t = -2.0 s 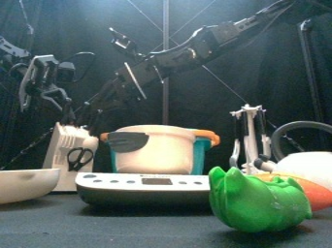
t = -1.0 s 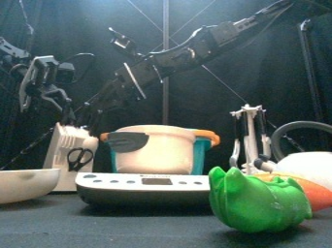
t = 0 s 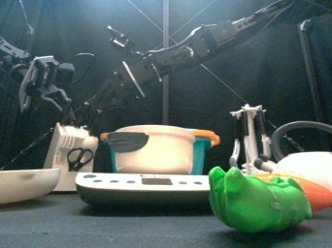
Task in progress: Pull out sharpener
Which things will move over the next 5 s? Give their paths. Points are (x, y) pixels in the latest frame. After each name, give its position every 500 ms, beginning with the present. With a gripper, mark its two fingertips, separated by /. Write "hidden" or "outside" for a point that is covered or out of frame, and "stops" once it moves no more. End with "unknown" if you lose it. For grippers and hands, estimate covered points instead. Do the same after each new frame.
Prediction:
white knife block with knives and scissors: (71, 155) (71, 155) (71, 155) (72, 155) (77, 154) (82, 153) (82, 152) (74, 150) (65, 147) stops
sharpening rod with black handle: (81, 134) (81, 134) (81, 134) (82, 133) (84, 132) (87, 130) (87, 128) (83, 127) (80, 126) (79, 126) (79, 128)
left gripper: (73, 120)/(63, 122) (73, 120)/(63, 122) (73, 120)/(63, 122) (73, 121)/(63, 123) (73, 122)/(63, 123) (73, 122)/(63, 123) (73, 119)/(64, 121) (72, 110)/(66, 117) (71, 101)/(67, 112) (70, 99)/(66, 105) (71, 99)/(66, 99)
right gripper: (84, 115)/(80, 113) (84, 114)/(80, 112) (84, 114)/(80, 112) (84, 113)/(80, 111) (85, 109)/(81, 107) (86, 105)/(83, 103) (87, 102)/(83, 100) (86, 100)/(82, 98) (85, 97)/(82, 95) (85, 99)/(81, 97) (84, 103)/(80, 101)

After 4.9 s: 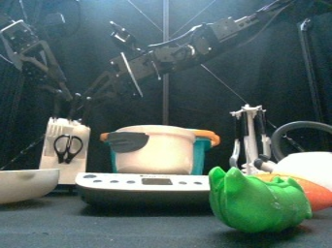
white knife block with knives and scissors: (65, 148) (62, 154) stops
sharpening rod with black handle: (79, 127) (76, 132) stops
left gripper: (70, 98)/(64, 98) (75, 104)/(70, 104) (68, 111)/(60, 115) (64, 118)/(53, 122) (63, 121)/(51, 125) stops
right gripper: (85, 101)/(81, 99) (82, 112)/(79, 110) (82, 112)/(78, 110) (82, 112)/(78, 110) (81, 112)/(77, 109) stops

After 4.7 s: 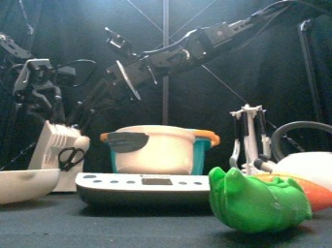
sharpening rod with black handle: (74, 132) (74, 132) (74, 132) (74, 132) (75, 131) (75, 130) (76, 129) (76, 129) (76, 126) (78, 119) (80, 110)
right gripper: (79, 111)/(75, 109) (79, 111)/(75, 109) (79, 110)/(76, 108) (80, 109)/(76, 107) (80, 108)/(76, 106) (80, 106)/(77, 104) (81, 104)/(78, 102) (80, 102)/(76, 100) (79, 98)/(75, 96) (79, 92)/(75, 90) (79, 83)/(75, 81)

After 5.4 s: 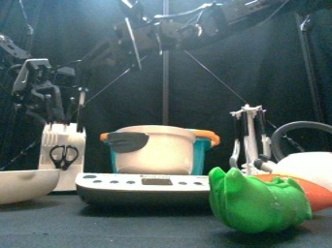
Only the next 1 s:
sharpening rod with black handle: (82, 96) (87, 78) (90, 71)
right gripper: (82, 68)/(78, 66) (89, 50)/(84, 47) (94, 42)/(89, 39)

